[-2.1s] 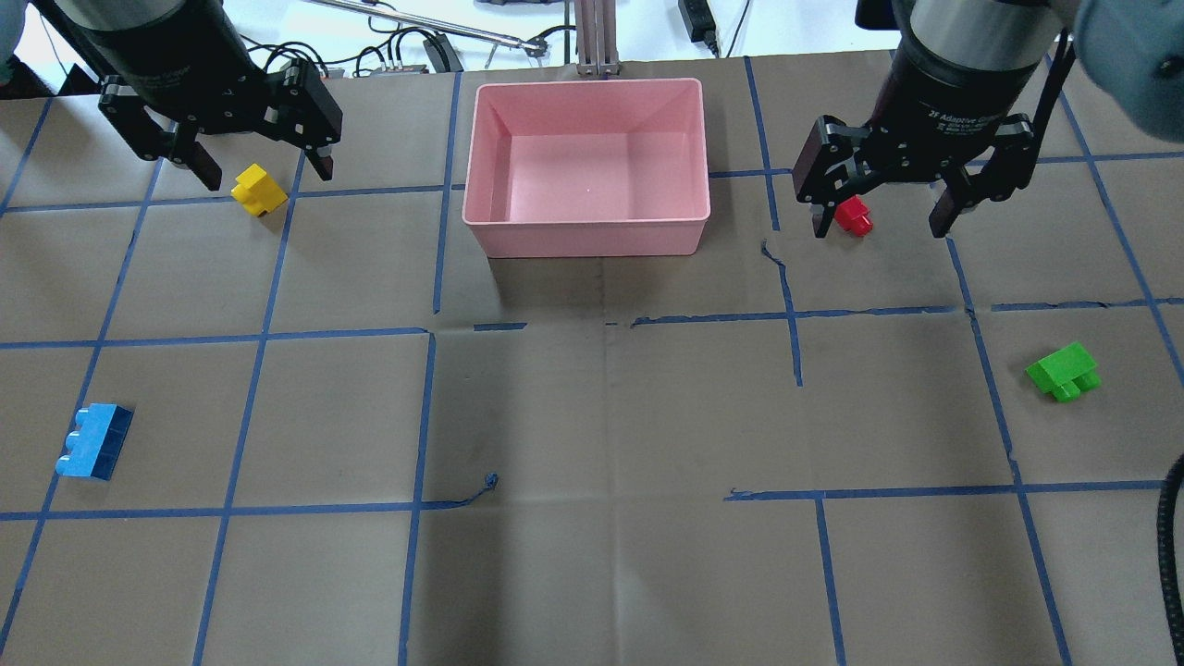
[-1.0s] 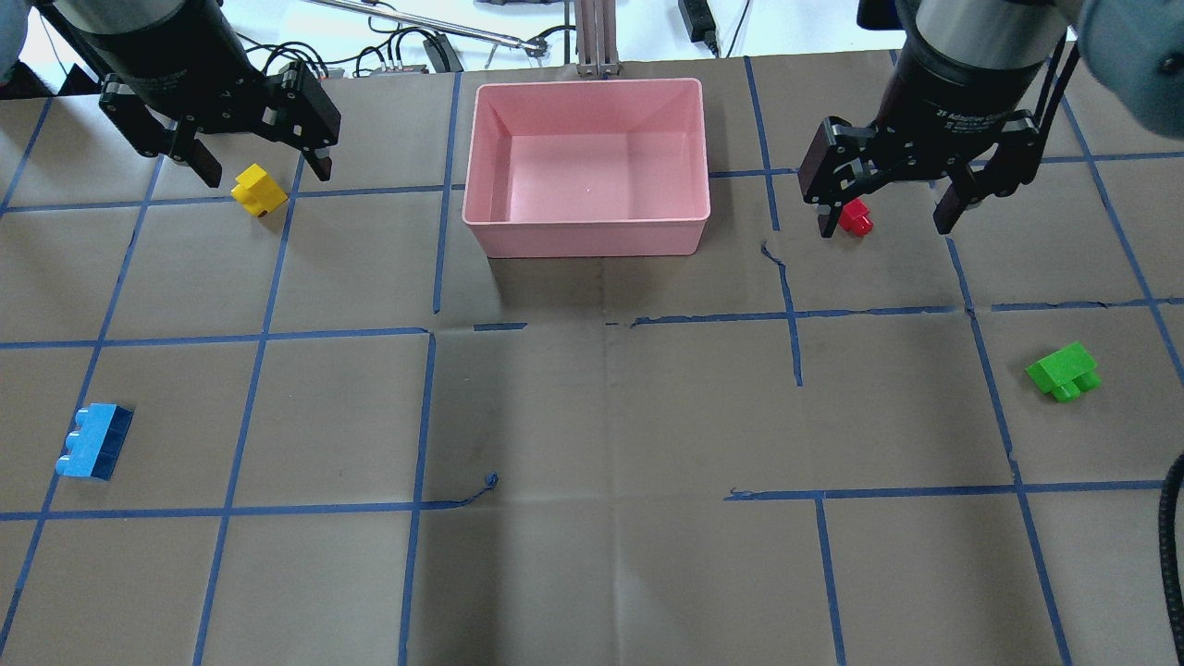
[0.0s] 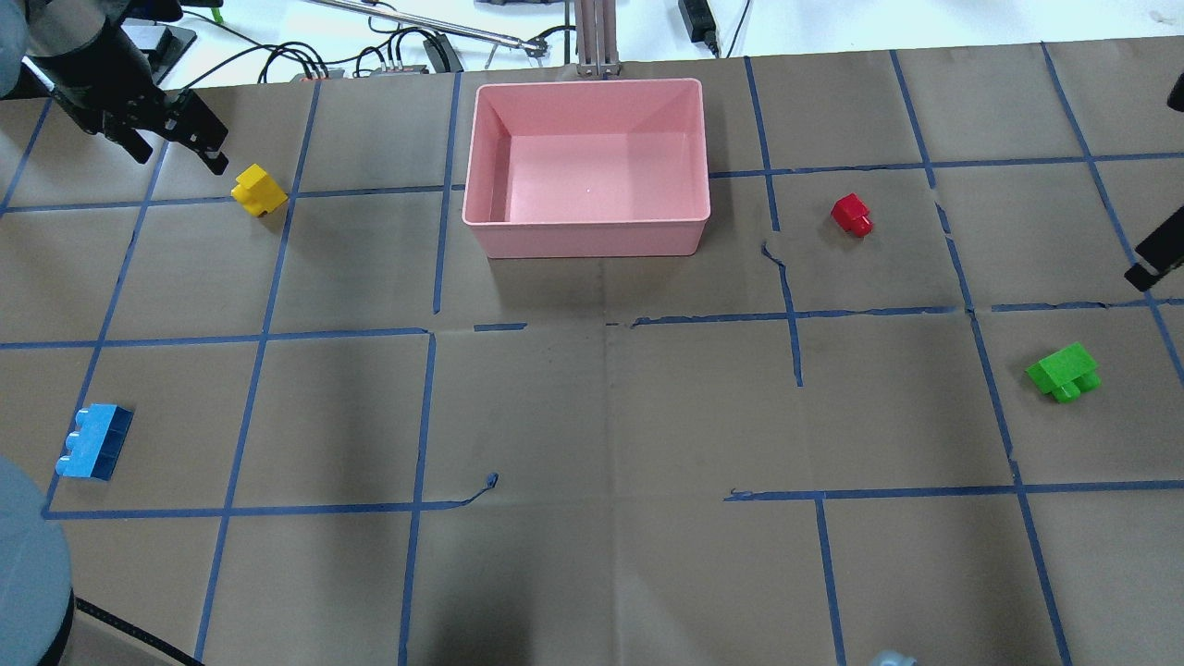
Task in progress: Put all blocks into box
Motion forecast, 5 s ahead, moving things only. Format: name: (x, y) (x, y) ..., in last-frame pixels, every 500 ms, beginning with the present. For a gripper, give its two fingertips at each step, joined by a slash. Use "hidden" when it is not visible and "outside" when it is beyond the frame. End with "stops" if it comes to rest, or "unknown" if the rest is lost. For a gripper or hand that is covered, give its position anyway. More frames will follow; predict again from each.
yellow block: (259, 191) (259, 191) (259, 191) (259, 191) (260, 192) (271, 182) (330, 172) (436, 180) (538, 189) (513, 205) (512, 205)
green block: (1064, 372) (1064, 372) (1064, 372) (1064, 372) (1065, 372) (1066, 372) (1070, 339) (1080, 265) (1087, 191) (950, 123) (750, 92)
robot's left gripper: (147, 155)/(218, 165) (159, 126)/(215, 147) (187, 138)/(234, 163) (215, 157)/(259, 181) (238, 176)/(269, 195) (253, 174)/(269, 183) (309, 141)/(329, 145) (459, 109)/(482, 101) (507, 140)/(551, 125) (424, 155)/(491, 139) (253, 217)/(325, 210)
robot's right gripper: (1128, 281)/outside (1119, 333)/(1182, 300) (1072, 356)/(1128, 330) (1049, 374)/(1101, 350) (1049, 388)/(1099, 363) (1055, 390)/(1092, 372) (1060, 382)/(1098, 364) (1084, 308)/(1130, 290) (1060, 204)/(1116, 194) (913, 133)/(972, 132) (716, 100)/(771, 102)

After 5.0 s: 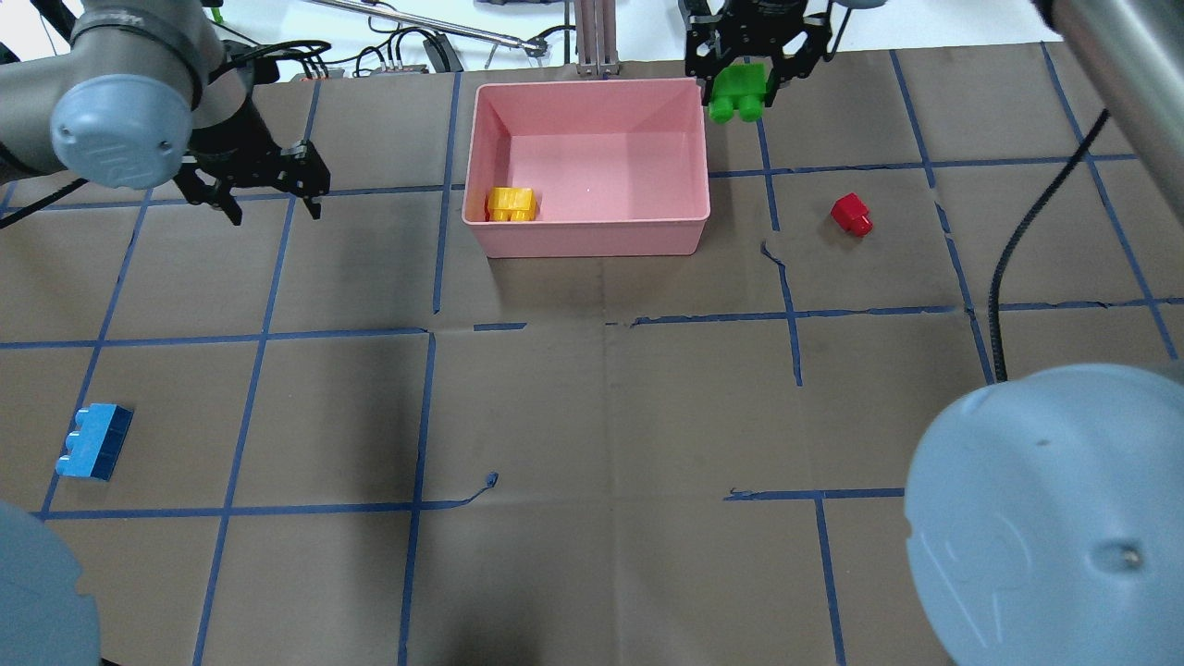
green block: (738, 91) (643, 141) (592, 195) stops
blue block: (94, 442) (94, 442) (94, 442) (94, 442) (94, 442) (98, 446) (100, 444) (109, 408) (175, 298) (338, 205) (451, 176)
red block: (853, 215) (853, 215) (853, 215) (853, 215) (853, 215) (853, 215) (853, 215) (853, 215) (857, 216) (870, 191) (885, 148)
robot's left gripper: (243, 220)/(315, 214) (114, 278)/(186, 284) (29, 339)/(93, 354) (33, 388)/(88, 405) (68, 422)/(118, 436) (89, 434)/(124, 444) (91, 434)/(125, 444) (102, 397)/(136, 407) (166, 286)/(203, 295) (306, 183)/(348, 186) (467, 138)/(509, 144)
robot's right gripper: (708, 102)/(763, 104) (614, 142)/(662, 148) (594, 154)/(659, 161) (648, 109)/(716, 116) (768, 99)/(835, 93) (829, 135)/(887, 116) (836, 200)/(888, 180) (832, 222)/(881, 203) (840, 228)/(867, 217) (854, 213)/(874, 205) (875, 151)/(898, 145)

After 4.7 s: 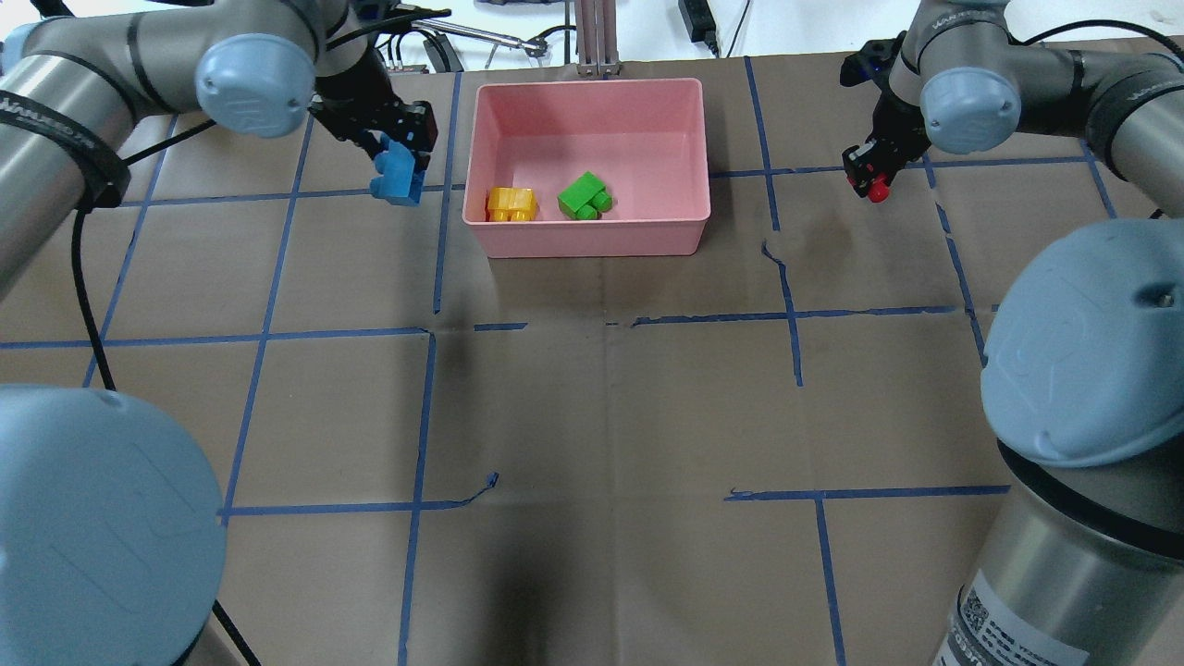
blue block: (398, 170) (482, 180) (543, 186) (537, 181) stops
red block: (875, 181) (890, 129) (877, 92) (788, 97) (698, 113) (643, 136) (634, 134) (633, 172) (633, 187) stops
robot's left gripper: (377, 157)/(419, 162) (492, 139)/(533, 145) (489, 131)/(553, 140) (439, 123)/(511, 135) (351, 154)/(437, 164) (323, 168)/(413, 179) (313, 174)/(405, 182) (310, 180)/(403, 182) (296, 192)/(388, 190) (286, 195)/(379, 192) (282, 196)/(376, 193)
robot's right gripper: (861, 194)/(881, 185) (884, 130)/(909, 125) (864, 104)/(893, 103) (778, 107)/(807, 108) (678, 124)/(705, 127) (625, 149)/(661, 155) (618, 141)/(683, 150) (638, 158)/(701, 150) (703, 137)/(767, 120) (787, 132)/(863, 116) (820, 185)/(915, 175)

